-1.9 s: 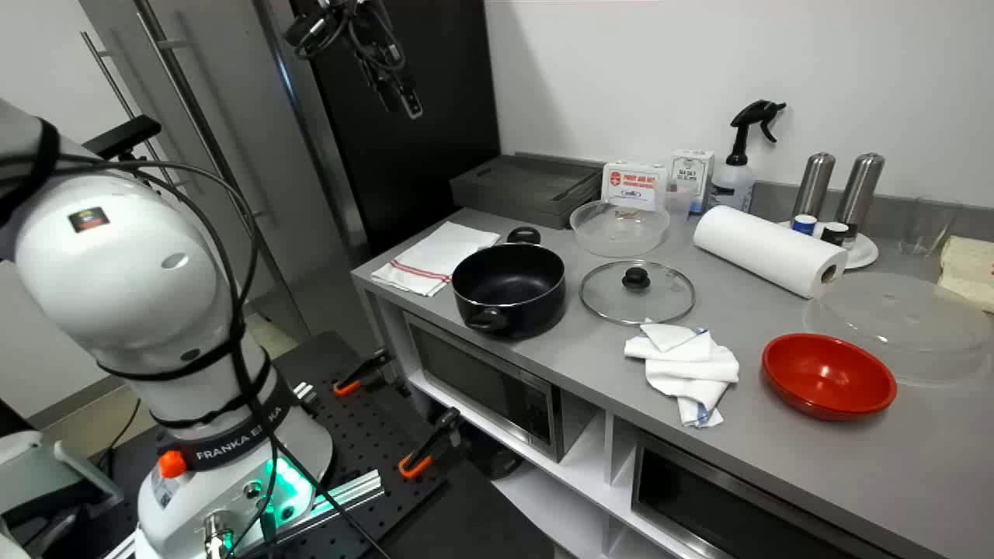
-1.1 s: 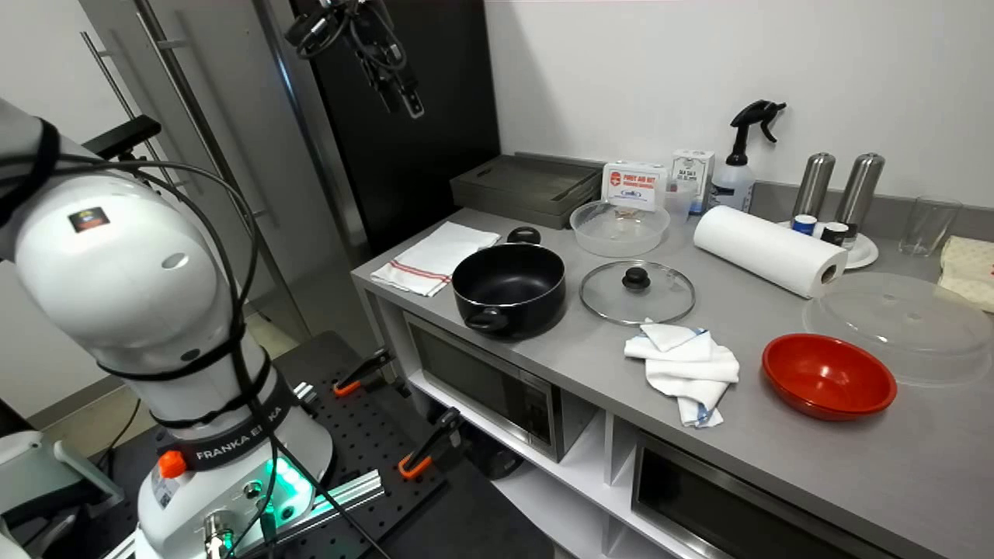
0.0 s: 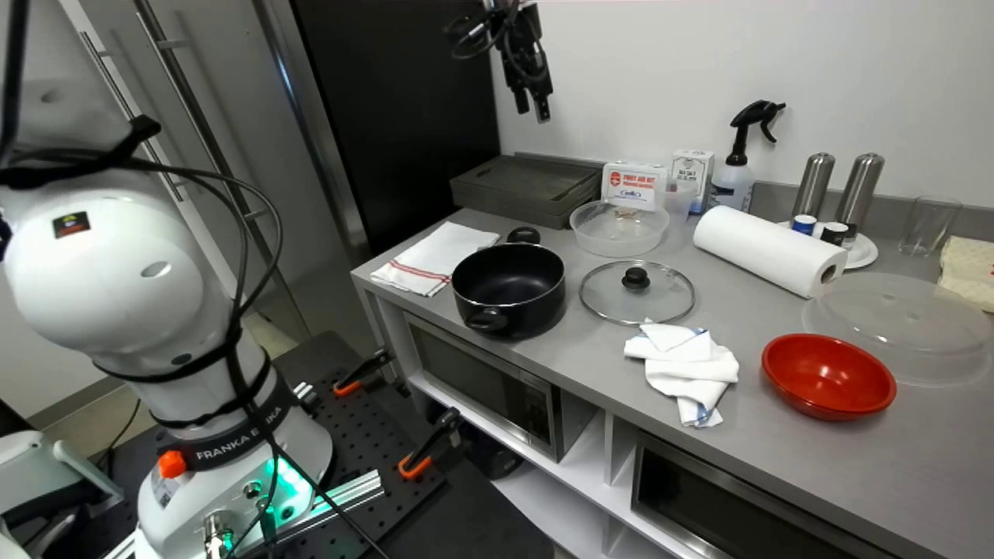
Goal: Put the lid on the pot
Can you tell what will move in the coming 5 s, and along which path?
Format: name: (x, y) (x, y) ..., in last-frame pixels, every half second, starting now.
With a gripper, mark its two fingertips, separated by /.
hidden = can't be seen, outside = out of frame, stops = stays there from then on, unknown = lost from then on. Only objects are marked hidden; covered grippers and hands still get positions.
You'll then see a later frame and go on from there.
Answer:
gripper: (547, 121)/(527, 113) (605, 142)/(588, 128) (629, 173)/(617, 156) (634, 207)/(625, 190) (638, 234)/(630, 216) (642, 252)/(635, 233) (651, 261)/(646, 241) (652, 269)/(648, 250) (649, 277)/(645, 258) (645, 282)/(641, 262) (641, 285)/(638, 266)

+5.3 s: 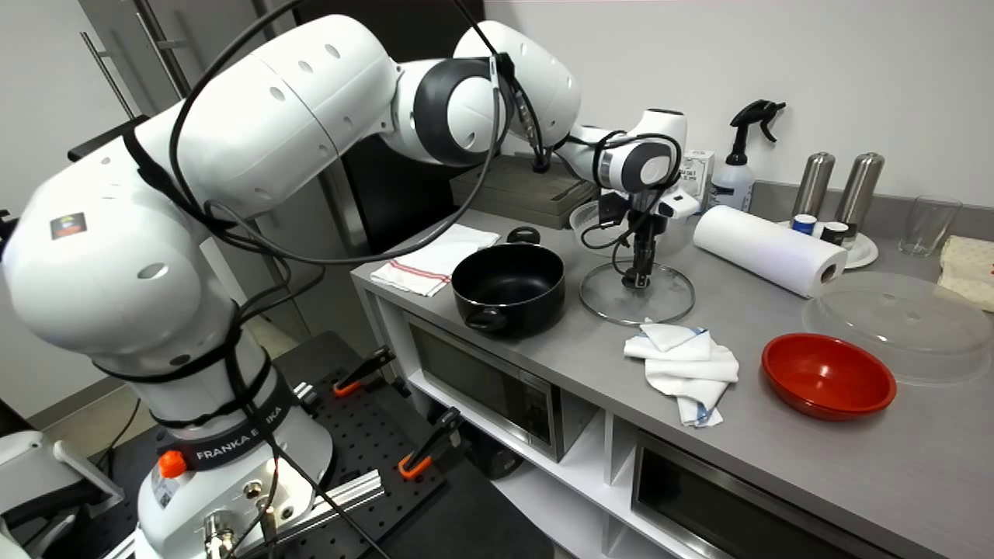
glass lid with black knob: (638, 292) (639, 289) (640, 289) (653, 261) (657, 227) (614, 225) (564, 228) (530, 239) (517, 252) (510, 255) (508, 260)
gripper: (641, 287)/(638, 270) (643, 284)/(642, 273) (645, 283)/(643, 272) (658, 256)/(656, 245) (664, 218)/(661, 207) (627, 204)/(621, 194) (571, 207)/(564, 198) (538, 229)/(530, 220) (526, 242)/(517, 234) (519, 243)/(509, 234) (517, 247)/(508, 238)

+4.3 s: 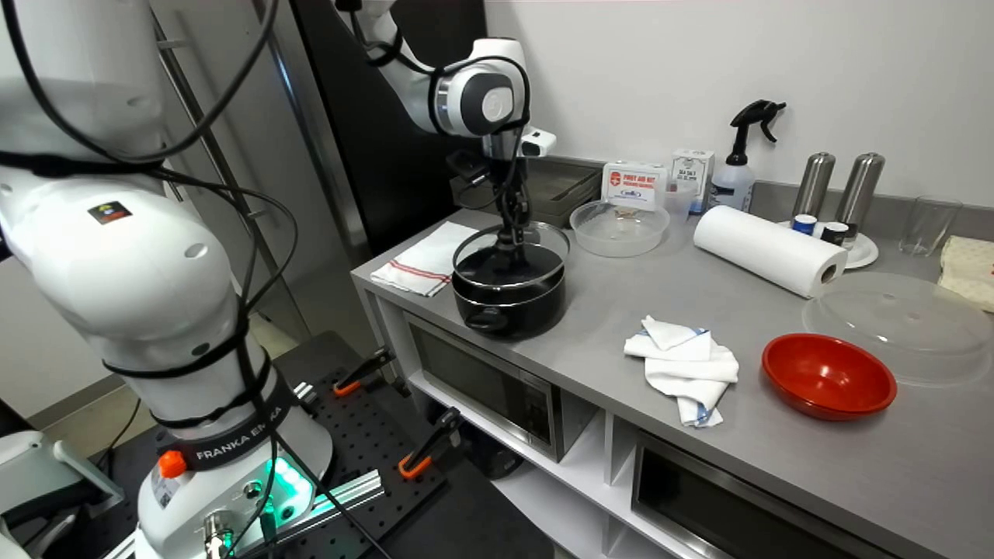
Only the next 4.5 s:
glass lid with black knob: (511, 253) (509, 258) (507, 263) (507, 267) stops
gripper: (520, 242)/(511, 234) (517, 245)/(508, 237) (515, 252)/(506, 243) (516, 255)/(507, 246) (518, 256)/(509, 247) (520, 256)/(511, 247) (521, 256)/(512, 247) (521, 256)/(511, 248) stops

